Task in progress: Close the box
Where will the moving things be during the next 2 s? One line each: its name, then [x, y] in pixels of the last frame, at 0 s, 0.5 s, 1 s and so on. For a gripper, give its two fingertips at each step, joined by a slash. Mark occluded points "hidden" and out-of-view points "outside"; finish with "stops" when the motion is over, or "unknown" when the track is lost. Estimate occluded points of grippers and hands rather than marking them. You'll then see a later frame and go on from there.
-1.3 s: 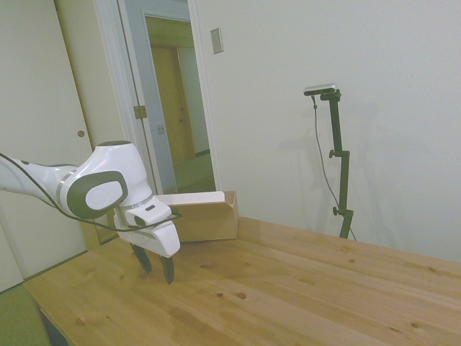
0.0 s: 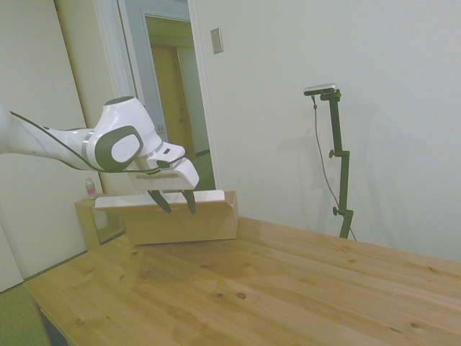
brown cardboard box: [178, 217] [177, 208] [178, 202] [181, 205] [183, 214]
robot gripper: [169, 213]/[194, 213] [175, 187]/[198, 185] [181, 170]/[203, 167] [177, 172]/[199, 169] [162, 177]/[183, 173]

